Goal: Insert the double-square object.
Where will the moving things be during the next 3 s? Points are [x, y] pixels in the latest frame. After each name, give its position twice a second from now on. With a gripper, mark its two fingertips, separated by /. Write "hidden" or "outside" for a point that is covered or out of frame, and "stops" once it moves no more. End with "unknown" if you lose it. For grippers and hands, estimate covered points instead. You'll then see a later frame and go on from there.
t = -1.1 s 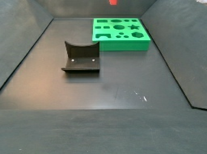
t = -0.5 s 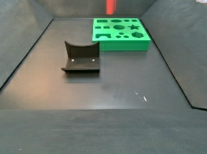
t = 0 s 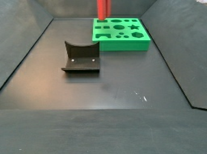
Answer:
red double-square peg: [103, 9] [105, 12] [104, 11] [103, 12] [101, 12] [99, 14] [100, 16]
robot gripper: outside outside outside outside [101, 4]/[101, 1] [99, 10]/[99, 7] [100, 14]/[100, 11]

